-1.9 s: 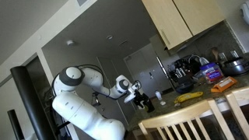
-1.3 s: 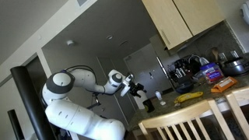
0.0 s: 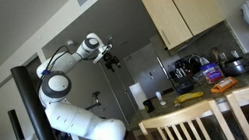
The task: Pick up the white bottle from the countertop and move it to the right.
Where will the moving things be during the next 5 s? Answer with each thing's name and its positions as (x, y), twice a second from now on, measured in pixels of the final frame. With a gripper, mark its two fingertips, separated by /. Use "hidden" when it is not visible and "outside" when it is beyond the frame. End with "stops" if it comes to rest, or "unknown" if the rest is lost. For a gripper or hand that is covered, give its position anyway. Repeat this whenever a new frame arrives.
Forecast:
gripper: (121, 67)/(115, 71) (129, 69)/(123, 71) (145, 71)/(138, 73) (149, 79)/(143, 81) (154, 77)/(147, 81) (145, 84)/(139, 86) (147, 81)/(141, 81) (146, 78)/(140, 78) (150, 75)/(144, 75) (156, 83)/(151, 83) (158, 85)/(152, 85)

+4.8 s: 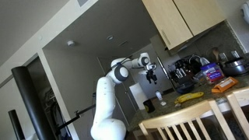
gripper: (156, 84)/(151, 83) (161, 88)/(156, 88) (166, 85)/(160, 86) (160, 97)/(154, 97) (160, 95)/(155, 96) (159, 93)/(154, 94) (161, 92)/(156, 92) (163, 91)/(158, 91) (161, 93)/(156, 92) stops

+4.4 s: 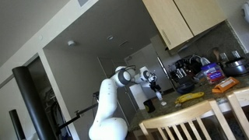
white bottle: (159, 95) (159, 95) (160, 93) (161, 82) (158, 75) (170, 75) (181, 76) (181, 79) (164, 85) (164, 83) (170, 81)
gripper: (161, 93)/(156, 92) (160, 93)/(157, 93) (161, 93)/(158, 93) (161, 79)/(158, 79) (157, 72)/(156, 72) (162, 72)/(161, 71) (183, 74)/(182, 72) (181, 74)/(179, 73) (160, 83)/(158, 82) (164, 81)/(162, 80) (169, 78)/(167, 76)

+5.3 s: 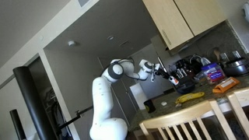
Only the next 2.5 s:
white bottle: (174, 80) (175, 81) (176, 80) (183, 84) stops

